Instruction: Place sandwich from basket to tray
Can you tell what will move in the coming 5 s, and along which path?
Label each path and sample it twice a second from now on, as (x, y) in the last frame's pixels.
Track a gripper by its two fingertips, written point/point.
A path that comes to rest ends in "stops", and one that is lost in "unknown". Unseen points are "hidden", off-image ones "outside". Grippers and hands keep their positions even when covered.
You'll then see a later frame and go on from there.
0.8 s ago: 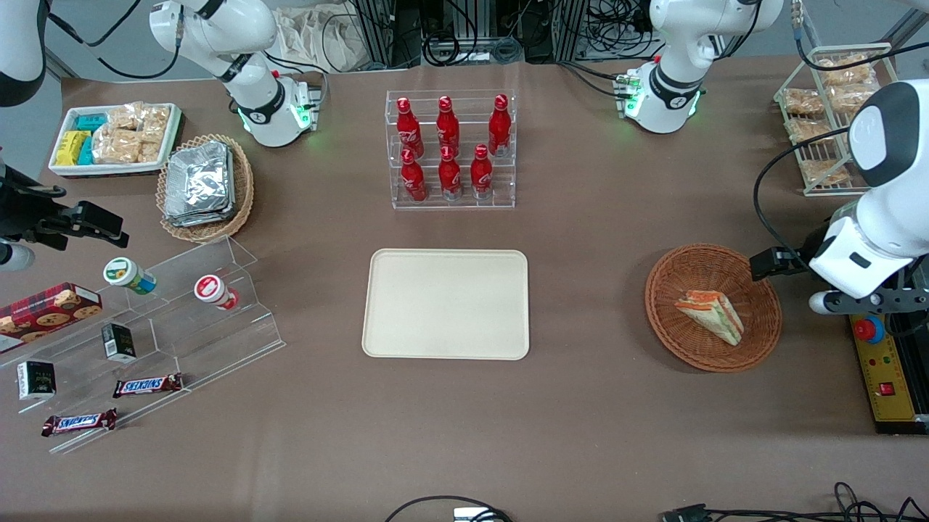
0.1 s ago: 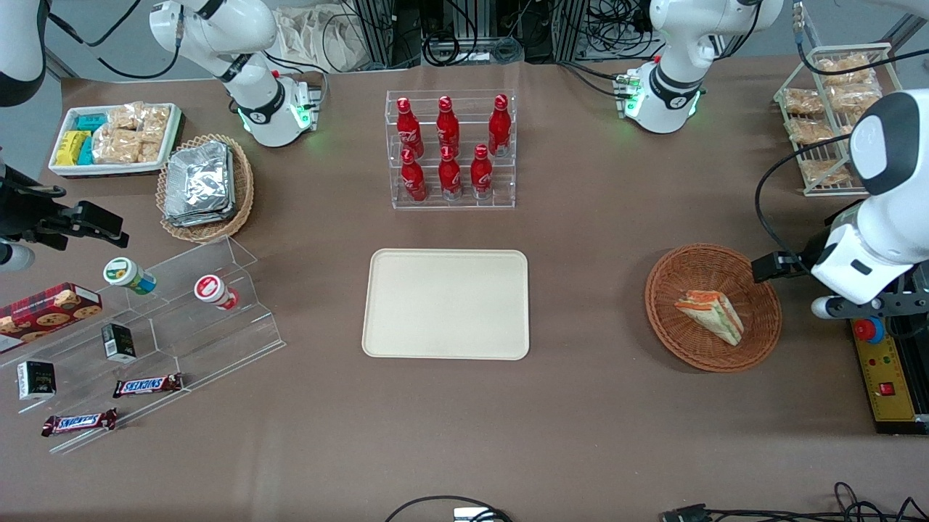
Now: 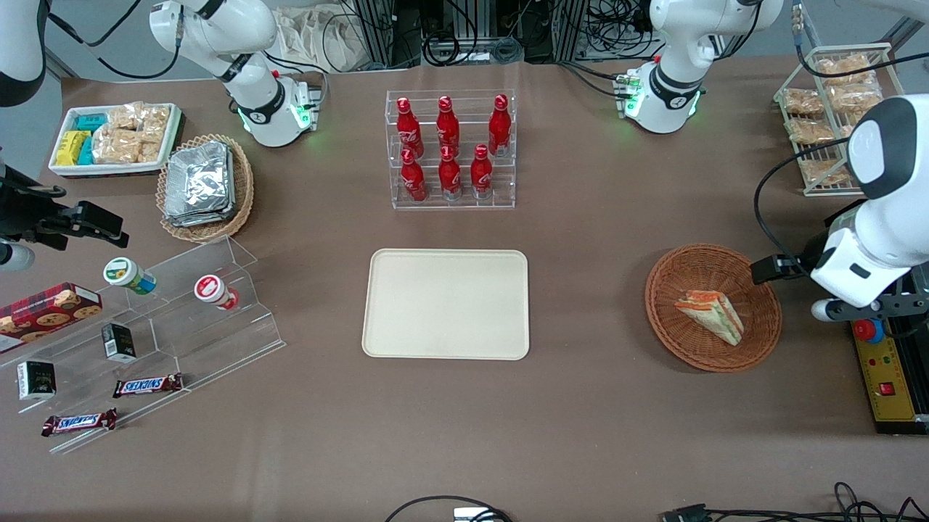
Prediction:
wrapped triangular sandwich: (711, 315) (711, 315) (711, 315) (711, 315) (711, 313) (716, 312) (727, 312) (675, 309) hidden hidden hidden
gripper: (757, 279)/(810, 273) (757, 306)/(793, 277) (725, 324)/(748, 288) (713, 315)/(735, 280) (704, 314)/(724, 281) (707, 309)/(717, 291) (729, 303)/(736, 295) (686, 297)/(694, 293) (553, 296)/(562, 295) (506, 300)/(514, 299) (498, 301)/(523, 298)

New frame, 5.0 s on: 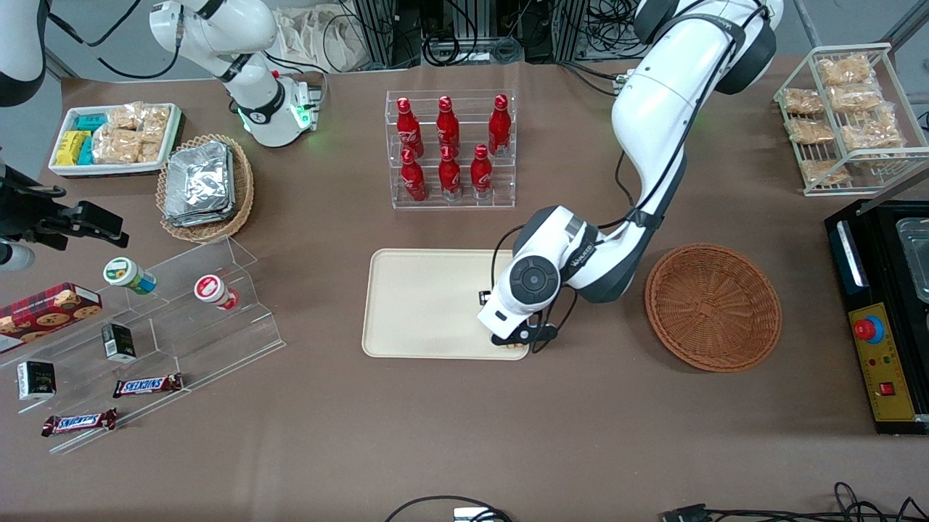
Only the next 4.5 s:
gripper: (498, 301)/(523, 298) (542, 310)/(585, 300) (595, 281)/(640, 276) (729, 277)/(780, 269) (780, 272)/(835, 264) (758, 280)/(813, 273) (758, 255)/(813, 250) (737, 237)/(797, 238) (766, 240)/(826, 237) unknown

